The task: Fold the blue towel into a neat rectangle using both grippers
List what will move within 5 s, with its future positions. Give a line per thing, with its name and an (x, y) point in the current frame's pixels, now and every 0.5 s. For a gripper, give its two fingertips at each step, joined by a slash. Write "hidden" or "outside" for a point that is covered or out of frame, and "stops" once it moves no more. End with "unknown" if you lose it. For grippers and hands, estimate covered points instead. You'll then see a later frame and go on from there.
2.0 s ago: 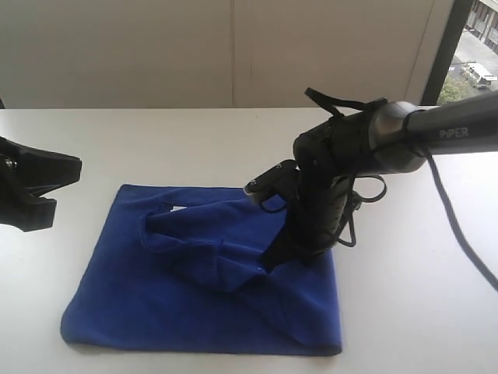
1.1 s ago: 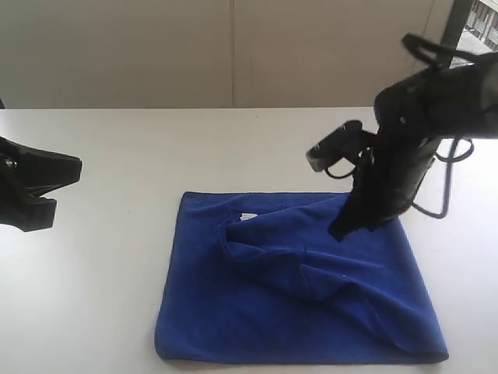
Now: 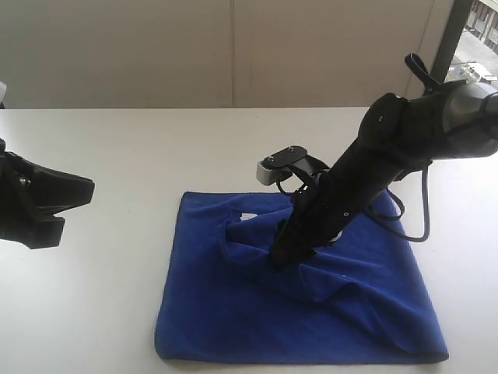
robot's left gripper: (84, 186)/(87, 187) (84, 187)/(87, 188) (84, 186)/(87, 187) (85, 186)/(87, 187) (85, 186)/(87, 187) (85, 186)/(88, 187) (85, 186)/(88, 187) (103, 213)/(105, 215) (181, 208)/(199, 192) (210, 226)/(228, 204) (228, 222)/(246, 203)
robot's right gripper: (271, 263)/(289, 249) (269, 263)/(285, 249) (270, 256)/(290, 238) (270, 278)/(289, 261) (269, 272)/(282, 261) (269, 269)/(282, 259) (275, 255)/(276, 255) (301, 222)/(301, 221) (325, 217)/(326, 217) (328, 225)/(329, 224) (329, 210)/(329, 209)

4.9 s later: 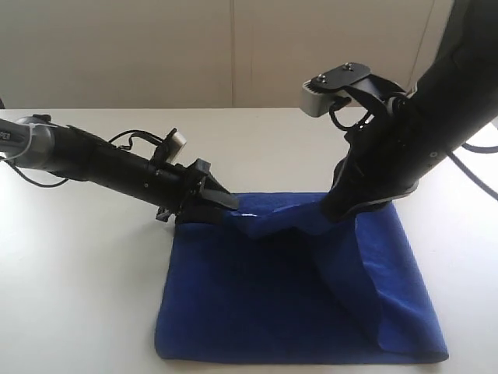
blue towel: (296, 280) (296, 280) (296, 279) (296, 278) (296, 277) (295, 277) (286, 279) (272, 283) (261, 284) (255, 284) (246, 284)
robot's left gripper: (222, 223)/(240, 204) (233, 220)/(250, 200) (245, 217)/(250, 212) (233, 200)/(236, 197) (224, 166)/(227, 165) (208, 176)/(211, 175) (200, 179)/(202, 179) (184, 188)/(186, 188) (177, 191)/(179, 191) (177, 168)/(180, 168) (159, 186)/(161, 187)
robot's right gripper: (329, 213)/(330, 212) (317, 212)/(318, 211) (317, 215)/(318, 214) (317, 215)/(318, 214) (299, 213)/(300, 213) (241, 244)/(242, 243) (198, 278)/(199, 277) (172, 314)/(173, 313) (164, 327)/(165, 325) (176, 283)/(177, 282) (141, 320)/(142, 319)

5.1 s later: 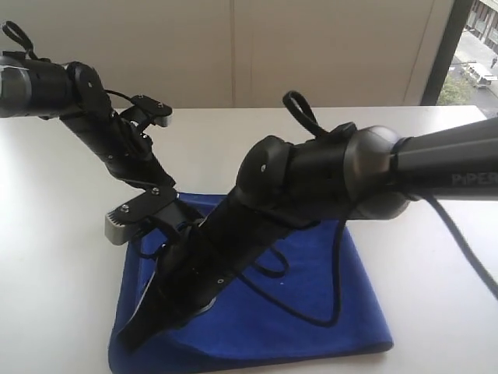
blue towel: (243, 284) (234, 284) stops
robot's left gripper: (157, 188)/(160, 189) (145, 201)/(149, 203) (119, 182)/(146, 196) (111, 155)/(141, 169) (130, 188)/(155, 196) (207, 266)/(208, 268) (182, 307)/(183, 308) (125, 313)/(127, 315) (161, 333)/(163, 335) (134, 323)/(136, 325) (170, 327)/(172, 329)
robot's right gripper: (139, 326)/(140, 325) outside/(125, 354) (114, 339)/(148, 300) (96, 353)/(138, 309) (186, 306)/(214, 272) (291, 251)/(291, 251) (292, 274)/(292, 274) stops

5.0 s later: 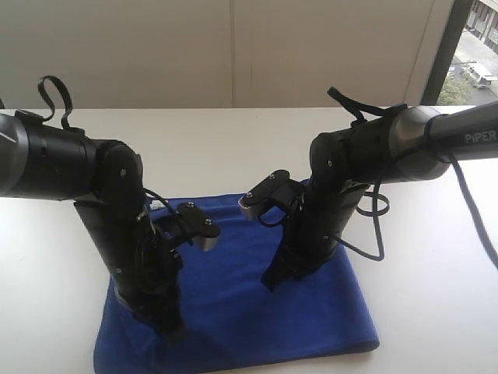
blue towel: (232, 283) (232, 283) (232, 283) (232, 283) (231, 283) (231, 282) (231, 280) (239, 264) (251, 251) (254, 249) (246, 251)
robot's left gripper: (170, 327)/(172, 329) (113, 355)/(114, 358) (120, 311)/(122, 313) (139, 345)/(141, 348) (104, 370)/(106, 372) (148, 286)/(151, 288) (146, 259)/(148, 260) (164, 225)/(166, 227) (201, 194)/(203, 195) (258, 244)/(260, 247) (308, 309)/(310, 312)
robot's right gripper: (292, 274)/(292, 274) (292, 274)/(292, 274) (292, 274)/(292, 274) (292, 274)/(292, 274) (292, 274)/(292, 274) (300, 199)/(301, 199) (381, 207)/(381, 207) (380, 205)/(380, 205) (379, 203)/(379, 203) (443, 180)/(443, 180) (481, 160)/(481, 160)

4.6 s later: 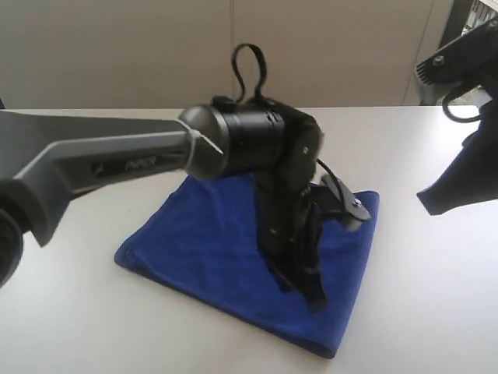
blue towel: (254, 249) (245, 252) (228, 259) (184, 280) (167, 280) (167, 280) (167, 280) (193, 271) (249, 251) stops
robot's left gripper: (284, 279)/(286, 282) (305, 312)/(306, 315) (225, 334)/(226, 338) (92, 350)/(92, 354) (79, 294)/(81, 297) (25, 266)/(28, 269) (6, 254)/(9, 256) (4, 252)/(8, 255) (5, 252)/(8, 254) (13, 239)/(16, 243) (107, 294)/(107, 297)
robot's right gripper: (470, 164)/(470, 163) (481, 160)/(481, 160) (481, 159)/(481, 159) (479, 160)/(479, 160) (450, 157)/(450, 157) (299, 219)/(299, 219) (220, 218)/(220, 218) (254, 223)/(254, 223) (306, 214)/(306, 214) (372, 83)/(372, 83) (392, 219)/(396, 208)

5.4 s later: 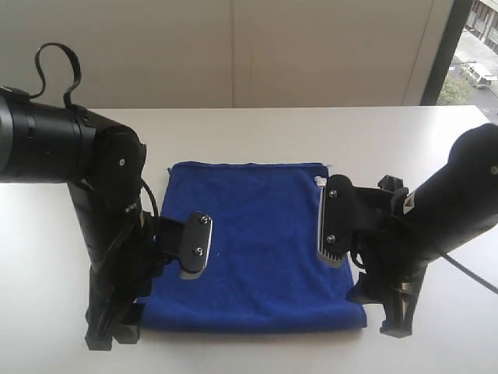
blue towel: (249, 251) (249, 251) (248, 253) (247, 254) (246, 262) (247, 287) (253, 286) (255, 270) (252, 263) (237, 256) (236, 257)
robot's left gripper: (139, 290)/(131, 341) (146, 295)/(139, 347) (149, 298)/(144, 338) (148, 305)/(143, 343) (139, 328)/(138, 334) (113, 359)/(113, 365) (135, 312)/(136, 318) (160, 230)/(163, 235) (163, 217)/(166, 221) (155, 218)/(158, 221) (155, 228)/(157, 232)
robot's right gripper: (353, 296)/(354, 248) (353, 320)/(350, 272) (350, 330)/(344, 283) (341, 332)/(336, 299) (346, 339)/(345, 335) outside (373, 310)/(374, 308) (347, 246)/(348, 244) (332, 221)/(333, 220) (314, 229)/(315, 227) (297, 216)/(298, 214)

